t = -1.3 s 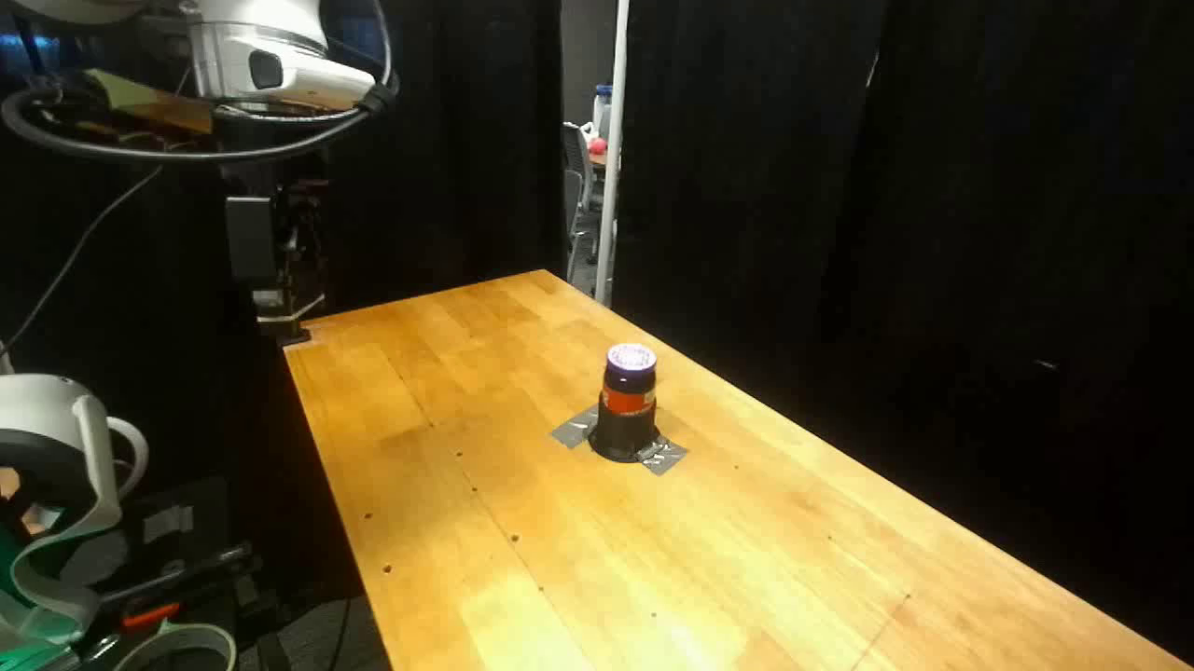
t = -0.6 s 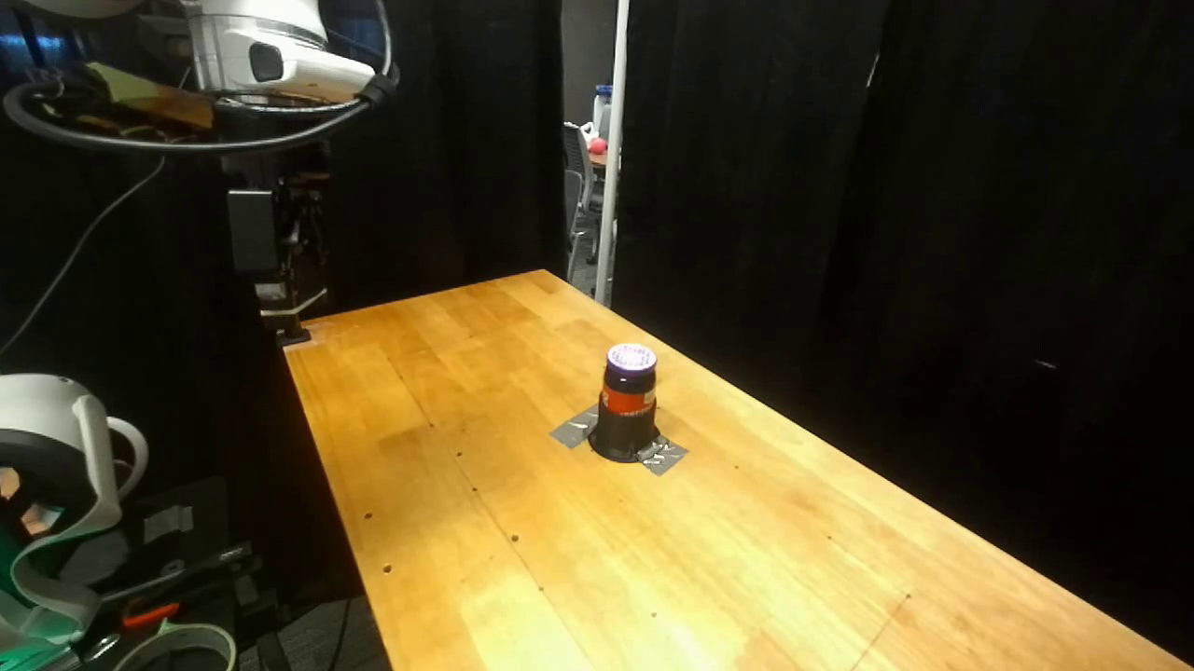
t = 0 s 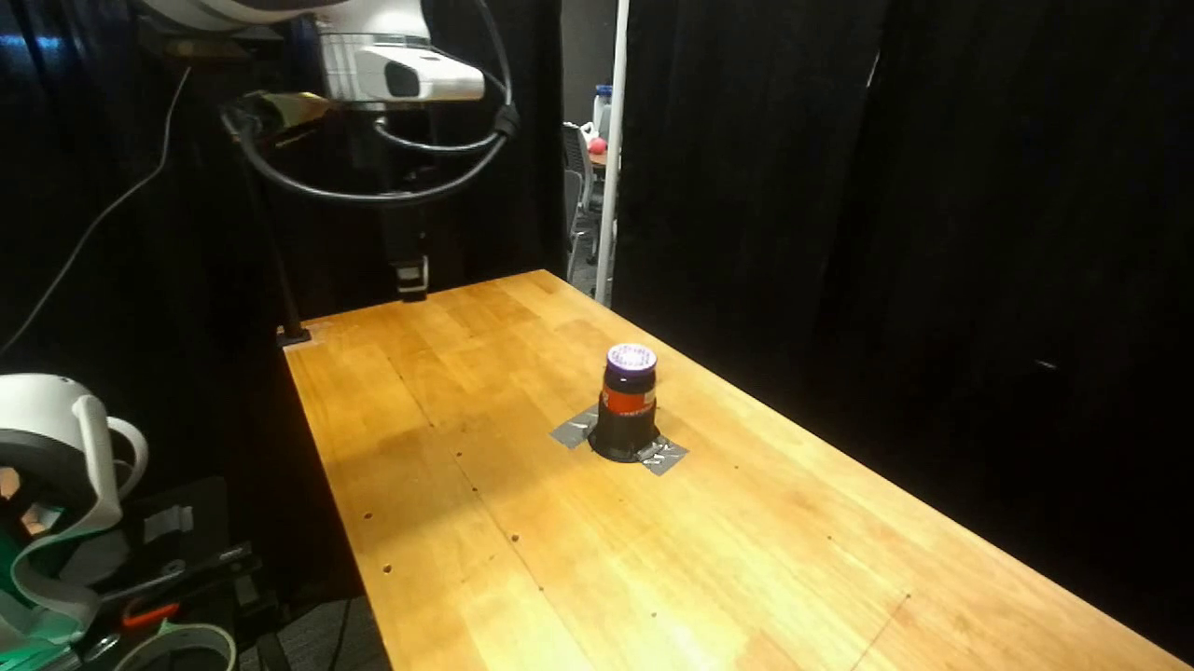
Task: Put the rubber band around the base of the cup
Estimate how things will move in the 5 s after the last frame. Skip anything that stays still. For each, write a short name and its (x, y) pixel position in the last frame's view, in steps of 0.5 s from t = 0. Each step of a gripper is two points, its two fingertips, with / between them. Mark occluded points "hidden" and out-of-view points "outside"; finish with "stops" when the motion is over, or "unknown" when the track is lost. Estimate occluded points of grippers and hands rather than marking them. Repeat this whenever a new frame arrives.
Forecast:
rubber band: (424, 274) (555, 282) (633, 309) (650, 349) (652, 377) (636, 375) (623, 372) (618, 383) (616, 403) (607, 405) (605, 395)
gripper: (417, 298)/(418, 269) (574, 281)/(558, 247) (645, 326)/(626, 290) (669, 376)/(651, 338) (657, 400)/(641, 362) (645, 395)/(633, 355) (609, 394)/(596, 353) (582, 418)/(570, 374) (593, 428)/(582, 382) (567, 437)/(561, 401) (554, 406)/(553, 397)

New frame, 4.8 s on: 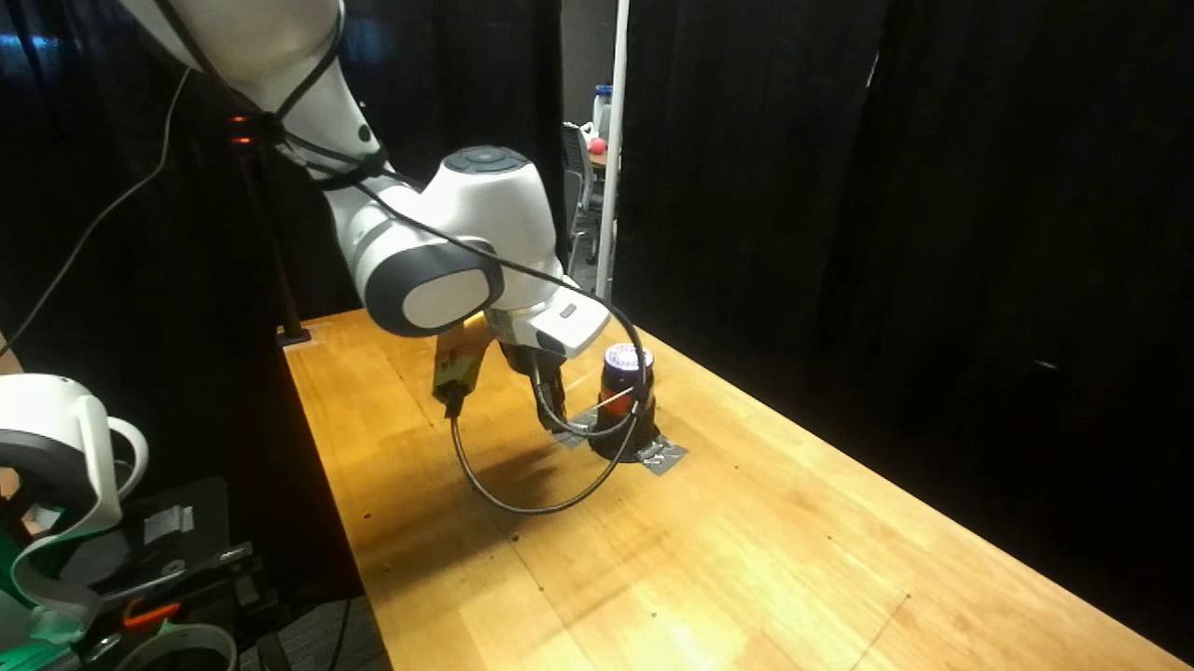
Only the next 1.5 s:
rubber band: (601, 404) (611, 382) (625, 382) (628, 388)
gripper: (558, 428)/(555, 407) (552, 369)/(552, 367) (554, 384)/(553, 380) (591, 350)/(588, 342)

